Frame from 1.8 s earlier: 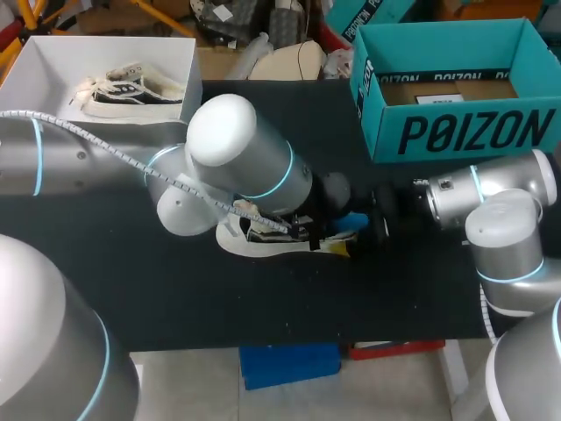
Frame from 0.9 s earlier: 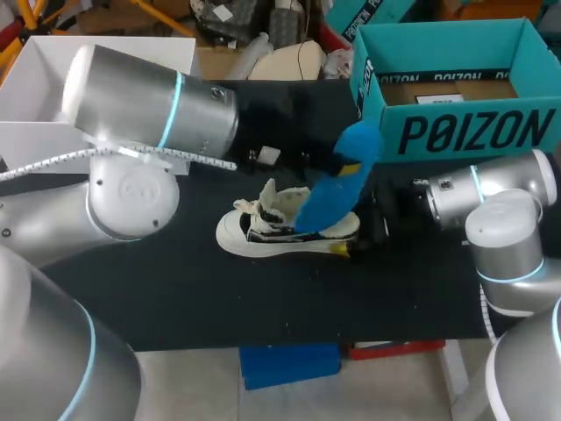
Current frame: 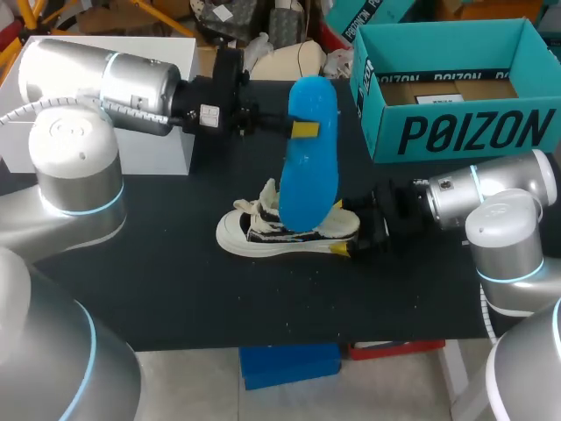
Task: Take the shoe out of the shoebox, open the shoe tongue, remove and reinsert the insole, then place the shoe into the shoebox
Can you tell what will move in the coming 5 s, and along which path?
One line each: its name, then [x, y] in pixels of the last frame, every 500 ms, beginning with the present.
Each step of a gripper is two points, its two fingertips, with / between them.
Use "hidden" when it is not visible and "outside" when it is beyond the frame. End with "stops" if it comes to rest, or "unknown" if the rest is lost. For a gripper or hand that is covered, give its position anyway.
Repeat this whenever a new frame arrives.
blue and white insole: [309, 156] [295, 138] stops
robot's left gripper: [318, 130]/[318, 131] [303, 100]/[303, 100] [307, 91]/[307, 92] [304, 93]/[304, 94] stops
robot's right gripper: [329, 248]/[327, 218] [329, 248]/[327, 218] [329, 248]/[327, 218] [334, 249]/[331, 217] [345, 246]/[340, 212] [342, 241]/[338, 208] [337, 244]/[335, 209] [341, 241]/[340, 206] [339, 240]/[339, 204] [346, 239]/[344, 204] [346, 242]/[343, 207]

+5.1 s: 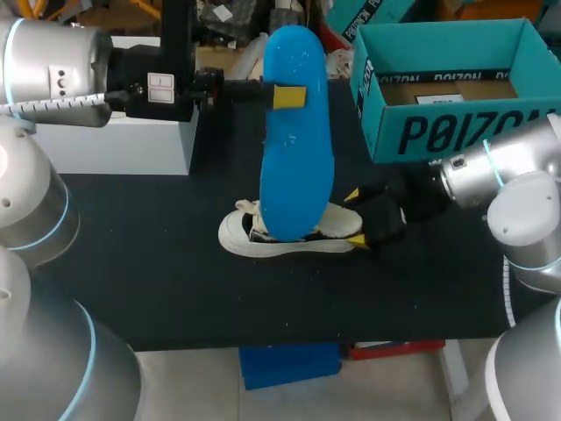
black and white canvas sneaker: [290, 225] [290, 225] [290, 225] [290, 225] [290, 225] [290, 225] [290, 228] [298, 223] [312, 206] [315, 198] [316, 198]
robot's right gripper: [348, 242]/[344, 208] [351, 245]/[349, 211] [353, 228]/[351, 194] [327, 224]/[324, 187] [303, 225]/[299, 190] [292, 223]/[291, 204] [289, 217]/[289, 217] [293, 214]/[294, 213] [318, 191]/[319, 190] [318, 183]/[318, 183] [322, 188]/[323, 188]

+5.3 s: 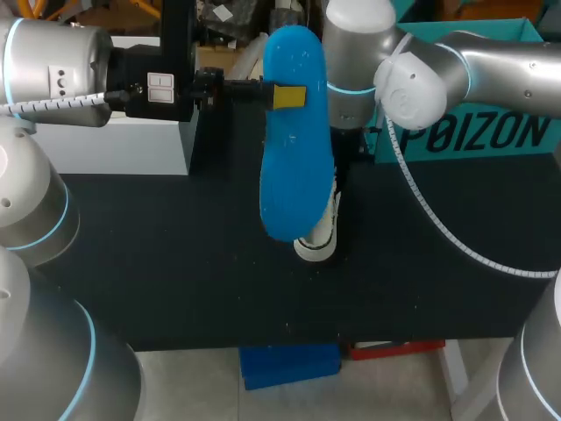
blue and white insole: [297, 136] [297, 136] [297, 136] [297, 136] [297, 136] [297, 136] [306, 138] [321, 141] [337, 144] [336, 187] [328, 219]
robot's left gripper: [303, 94]/[304, 95] [303, 94]/[304, 95] [303, 94]/[304, 95] [303, 94]/[304, 95] [303, 94]/[304, 95] [303, 94]/[304, 95] [308, 97]/[308, 99] [328, 141]/[329, 146] [343, 148]/[344, 154] [363, 197]/[363, 203] [327, 251]/[327, 254]
robot's right gripper: [329, 194]/[330, 194] [311, 178]/[339, 183] [317, 172]/[354, 185] [330, 157]/[359, 178] [338, 142]/[351, 169] stops

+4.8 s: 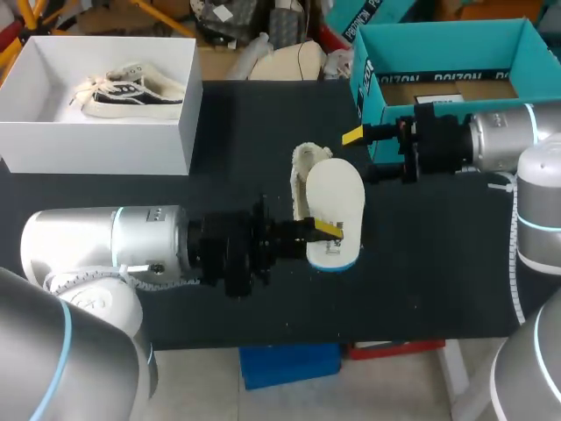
blue and white insole: [335, 213] [316, 229] [325, 246] [315, 225] [311, 208] [311, 195] [312, 181] stops
robot's left gripper: [342, 234]/[342, 239] [320, 256]/[321, 260] [328, 280]/[329, 282] [318, 270]/[318, 273] [312, 221]/[312, 224] [316, 208]/[316, 211] [316, 208]/[316, 211] [316, 208]/[315, 210] [315, 208]/[315, 212] [286, 186]/[274, 205] [289, 177]/[260, 190]
robot's right gripper: [342, 142]/[348, 173] [342, 142]/[348, 173] [342, 142]/[348, 173] [342, 142]/[348, 173] [342, 142]/[348, 173] [342, 143]/[347, 173] [319, 153]/[323, 179] [307, 168]/[308, 179] [306, 172]/[306, 174] stops

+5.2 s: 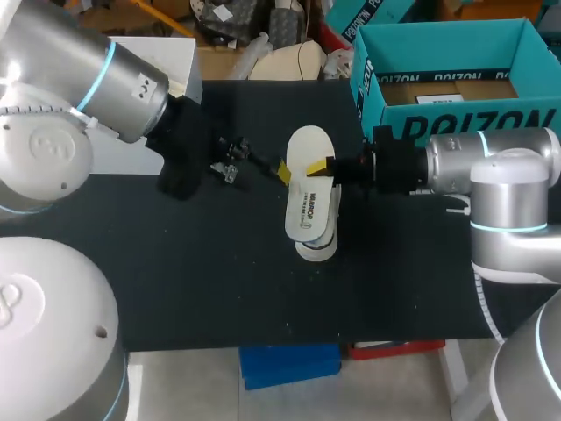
robot's left gripper: [287, 181]/[254, 187] [304, 183]/[258, 190] [326, 187]/[273, 196] [336, 186]/[283, 183] [333, 150]/[283, 146] [330, 128]/[282, 124] [344, 142]/[296, 136] [353, 189]/[299, 183] [339, 203]/[285, 202] [311, 200]/[263, 210] [300, 197]/[262, 215]

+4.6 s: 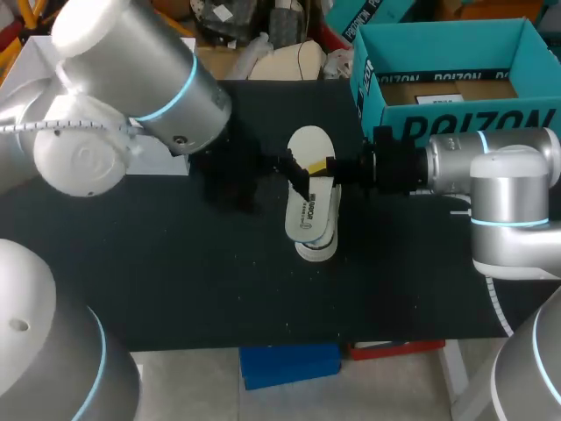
blue and white insole: [309, 183] [309, 183] [309, 183] [309, 183] [309, 184] [309, 184] [309, 184] [308, 197] [302, 212] [298, 225] [295, 235]
robot's left gripper: [308, 199]/[262, 211] [299, 197]/[263, 216] [290, 190]/[266, 216] [281, 183]/[277, 212] [305, 189]/[305, 203] [314, 182]/[314, 190] [316, 187]/[316, 189] [315, 197]/[314, 200] [309, 220]/[308, 223] [307, 225]/[306, 228] [303, 239]/[301, 242]
robot's right gripper: [305, 173]/[305, 175] [305, 173]/[305, 175] [305, 173]/[305, 175] [305, 173]/[305, 175] [305, 173]/[305, 175] [305, 173]/[305, 175] [305, 173]/[305, 175] [326, 167]/[334, 189] [353, 178]/[373, 208] [356, 186]/[378, 213] [361, 201]/[385, 218]

